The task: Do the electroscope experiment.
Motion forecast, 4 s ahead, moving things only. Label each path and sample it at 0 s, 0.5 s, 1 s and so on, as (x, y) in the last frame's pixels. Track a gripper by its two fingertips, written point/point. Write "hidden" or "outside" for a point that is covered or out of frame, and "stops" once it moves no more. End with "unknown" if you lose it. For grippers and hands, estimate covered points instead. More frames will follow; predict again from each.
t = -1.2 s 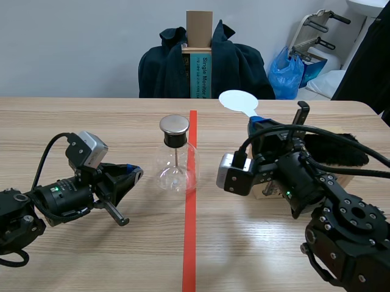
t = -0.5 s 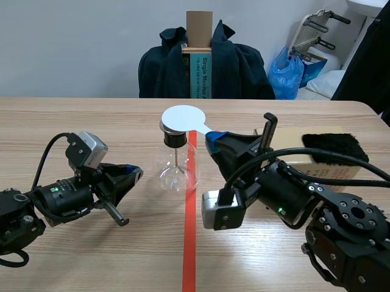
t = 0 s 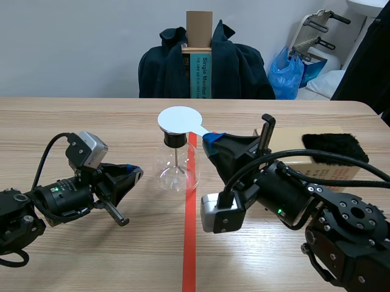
white round paddle with red handle: (188, 124) (222, 111) (253, 126) (283, 140) (289, 153) stops
robot's left gripper: (138, 170)/(138, 170) (138, 170)/(138, 170) (138, 170)/(138, 170) (136, 170)/(136, 170) (136, 170)/(136, 170) (130, 170)/(130, 170) (87, 172)/(110, 218) (58, 187)/(84, 248) (54, 168)/(85, 223)
robot's right gripper: (207, 143)/(207, 142) (233, 129)/(233, 128) (267, 124)/(267, 123) (300, 154)/(300, 154) (300, 172)/(300, 172) (296, 191)/(308, 157) (341, 153)/(380, 111) (345, 41)/outside (285, 88)/(330, 45)

